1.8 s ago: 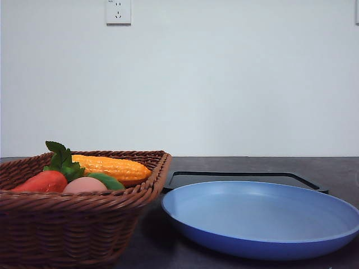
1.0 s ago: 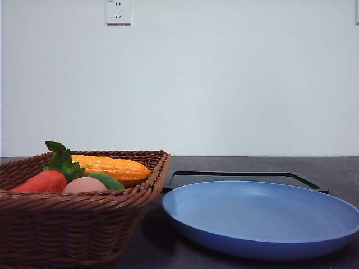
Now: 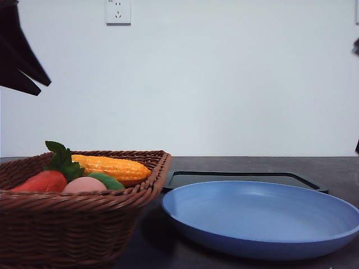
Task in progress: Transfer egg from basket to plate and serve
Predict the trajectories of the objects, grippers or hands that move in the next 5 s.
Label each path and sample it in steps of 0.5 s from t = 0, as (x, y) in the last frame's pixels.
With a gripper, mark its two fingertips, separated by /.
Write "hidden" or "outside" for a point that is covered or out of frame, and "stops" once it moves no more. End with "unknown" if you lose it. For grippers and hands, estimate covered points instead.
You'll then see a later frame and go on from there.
brown egg: (85, 194) (85, 194) (85, 194) (85, 194) (85, 194) (85, 194) (82, 194) (80, 193) (95, 125) (149, 53) (195, 75)
blue plate: (262, 219) (265, 220) (268, 220) (277, 206) (302, 146) (307, 137) (307, 137) (307, 137) (295, 130) (251, 123) (215, 134)
robot's left gripper: (36, 87)/(45, 79) (43, 87)/(59, 70) (44, 88)/(60, 69) (48, 89)/(70, 63) (72, 115)/(99, 84) (74, 177)/(109, 158) (73, 217)/(109, 203) (80, 217)/(99, 210) (89, 159)/(101, 154) (155, 22)/(165, 11) (205, 83)/(217, 73)
robot's right gripper: (349, 142)/outside (320, 186)/(343, 197) (320, 213)/(320, 214) (331, 202)/(331, 202) outside outside outside outside outside (316, 114)/(316, 114) (275, 129)/(275, 129)

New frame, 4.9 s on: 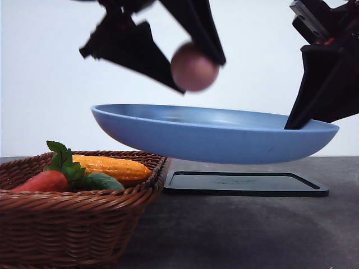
brown egg: (195, 67) (198, 106) (222, 133) (259, 152) (264, 152) (249, 169) (251, 171) (263, 169) (268, 169) stops
blue plate: (215, 133) (216, 140) (227, 149) (242, 160) (239, 157) (233, 173) stops
robot's left gripper: (201, 65)/(213, 54) (202, 130)/(224, 119) (194, 128)/(230, 109) outside outside outside outside outside (53, 17)/(53, 17) (38, 29)/(38, 29) outside
robot's right gripper: (277, 129)/(277, 129) (276, 130)/(276, 130) (278, 132)/(278, 132) (295, 153)/(295, 153) (280, 146)/(280, 146) (273, 177)/(273, 177) (272, 169)/(284, 177) (291, 132)/(292, 133) (282, 60)/(282, 60) (305, 30)/(305, 30) (310, 68)/(310, 68)

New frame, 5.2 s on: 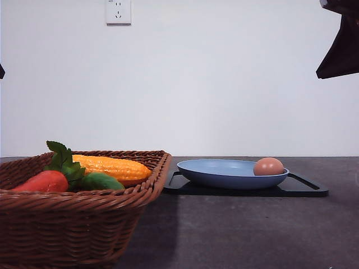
robot's right gripper: (310, 65)/(310, 65) (310, 65)/(310, 65) (310, 65)/(310, 65) (310, 65)/(310, 65) (310, 65)/(310, 65) (310, 65)/(310, 65) outside outside outside stops

